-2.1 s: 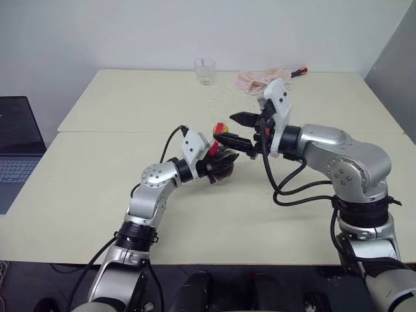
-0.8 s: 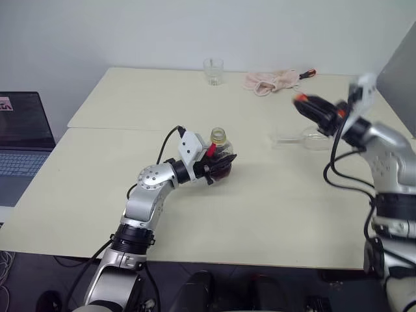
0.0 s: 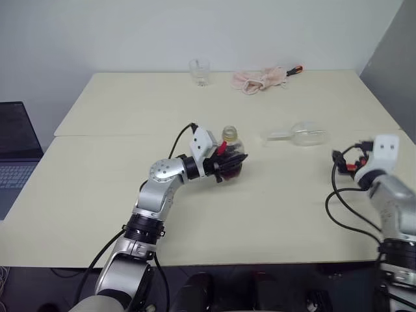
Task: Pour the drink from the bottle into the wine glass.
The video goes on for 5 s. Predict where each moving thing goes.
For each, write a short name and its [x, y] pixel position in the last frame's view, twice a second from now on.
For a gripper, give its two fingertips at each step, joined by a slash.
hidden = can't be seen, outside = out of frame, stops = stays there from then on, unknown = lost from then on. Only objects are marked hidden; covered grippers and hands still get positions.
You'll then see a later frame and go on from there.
plastic bottle of dark drink: [230, 155] [165, 139] [143, 139] [139, 140] [132, 143] [125, 145] [126, 144] [123, 146] [119, 147] stops
yellow and red bottle cap: [351, 168] [356, 174] [351, 171] hidden hidden hidden [341, 165] [338, 163] [334, 162] [332, 163] [330, 164]
clear wine glass: [296, 135] [299, 137] [297, 136] [295, 136] [290, 134] [285, 132] [286, 132] [254, 118] [220, 109] [216, 129] [217, 137]
left gripper: [229, 144]/[248, 155] [159, 129]/[177, 132] [138, 133]/[160, 136] [120, 165]/[145, 170] [159, 173]/[179, 189] [193, 164]/[210, 186] [192, 164]/[208, 187] [184, 165]/[201, 188] [173, 164]/[190, 187] [163, 159]/[184, 178] [164, 152]/[186, 172]
right gripper: [344, 170]/[357, 166] [223, 167]/[238, 142] [203, 176]/[216, 148] [231, 157]/[247, 143] [265, 137]/[285, 134] [272, 126]/[289, 128] [272, 129]/[284, 129] [244, 126]/[253, 125] [215, 125]/[222, 125] [213, 140]/[222, 139] [213, 147]/[223, 146]

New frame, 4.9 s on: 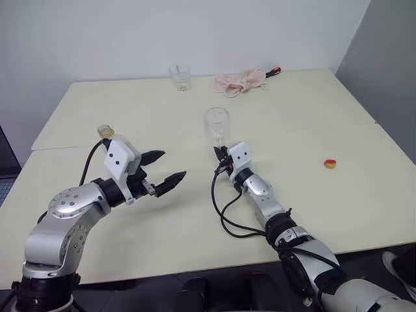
plastic bottle of dark drink: [119, 150] [126, 147] [133, 144] [131, 145] [132, 144] [146, 132] [168, 104] [188, 82] [195, 82] [196, 79] [196, 78]
yellow and red bottle cap: [330, 164] [336, 166] [342, 168] [341, 168] [341, 168] [341, 168] hidden hidden hidden hidden hidden
clear wine glass: [218, 137] [222, 136] [228, 136] stops
left gripper: [165, 152]/[187, 172] [134, 163]/[159, 176] [104, 168]/[133, 174] [110, 146]/[138, 153] [122, 141]/[146, 146] [141, 126]/[156, 126] [164, 101]/[167, 93] [184, 81]/[179, 68] [189, 82]/[187, 68] [188, 82]/[190, 67] [188, 81]/[190, 67]
right gripper: [214, 147]/[223, 146] [231, 168]/[242, 156] [248, 177]/[258, 153] [238, 143]/[246, 112] [236, 148]/[243, 115] [239, 151]/[249, 118] [241, 154]/[256, 124] [243, 157]/[263, 129] [243, 158]/[263, 131] [246, 160]/[266, 132] [248, 158]/[269, 131]

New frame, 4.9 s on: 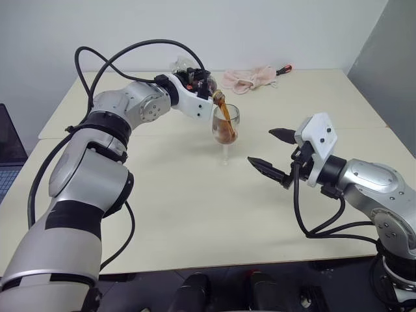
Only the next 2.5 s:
plastic bottle of dark drink: [196, 79] [196, 75] [193, 74] [168, 102] [143, 130] [133, 141]
left gripper: [188, 81]/[190, 68] [187, 79]/[190, 64] [185, 73]/[180, 57] [160, 98]/[170, 90] [135, 123]/[159, 122] [124, 131]/[155, 134]
right gripper: [248, 158]/[268, 131] [250, 156]/[271, 131] [250, 155]/[272, 131] [230, 156]/[251, 133] [210, 156]/[230, 136] [203, 157]/[222, 137]

